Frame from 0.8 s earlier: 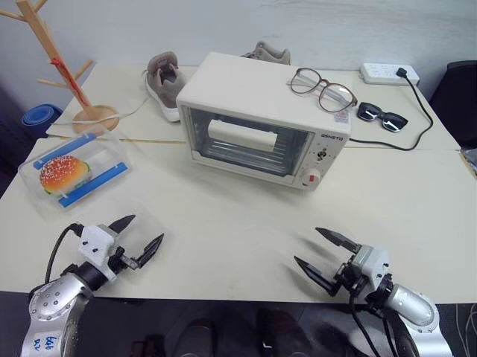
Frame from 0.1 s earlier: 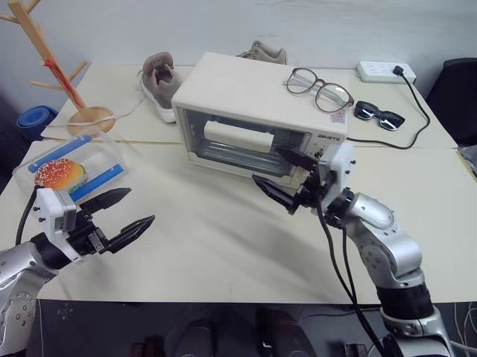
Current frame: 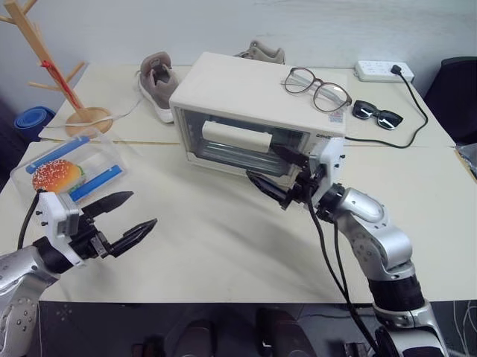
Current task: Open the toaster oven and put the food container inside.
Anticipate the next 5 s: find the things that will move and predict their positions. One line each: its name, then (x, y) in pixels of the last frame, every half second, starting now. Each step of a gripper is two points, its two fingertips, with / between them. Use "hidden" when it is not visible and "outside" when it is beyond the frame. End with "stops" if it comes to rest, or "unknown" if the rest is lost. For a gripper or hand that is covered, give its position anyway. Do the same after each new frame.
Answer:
glass toaster oven door: (243, 143) (240, 159) (238, 176) (233, 198) (230, 202) stops
clear food container with burger: (73, 171) (73, 171) (73, 171) (73, 171) (73, 171) (73, 171) (73, 171) (70, 173) (66, 176) (94, 181) (187, 187)
left gripper: (134, 193)/(157, 219) (152, 182)/(167, 199) (170, 171)/(178, 180) (187, 179)/(189, 181) (123, 195)/(139, 200) (25, 227)/(34, 232) (14, 182)/(17, 187) (19, 173)/(21, 178) (22, 178)/(23, 183) (56, 163)/(57, 168) (151, 159)/(151, 164)
right gripper: (269, 145)/(246, 171) (275, 172)/(256, 202) (280, 198)/(265, 233) (300, 225)/(288, 263) (303, 199)/(288, 238) (279, 178)/(268, 226) (274, 183)/(263, 230) (276, 183)/(264, 229) (278, 181)/(264, 227) (294, 192)/(280, 233) (308, 202)/(291, 240)

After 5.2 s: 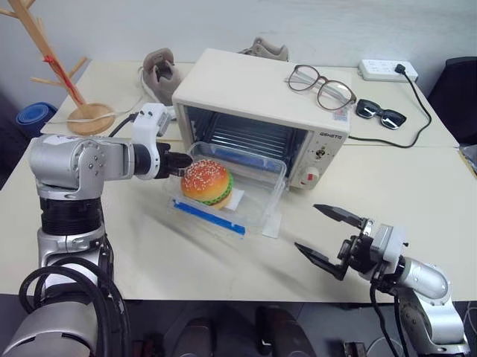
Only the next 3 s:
clear food container with burger: (227, 188) (228, 187) (239, 186) (246, 161) (249, 144) stops
left gripper: (192, 158)/(192, 163) (189, 129)/(192, 135) (178, 205)/(180, 208) (191, 174)/(193, 177) (195, 160)/(198, 166) (170, 186)/(175, 211) (157, 202)/(163, 239)
right gripper: (313, 205)/(294, 242) (303, 213)/(285, 251) (260, 238)/(259, 242) (260, 197)/(259, 201) (266, 176)/(264, 180) (287, 199)/(286, 202) (297, 222)/(297, 225)

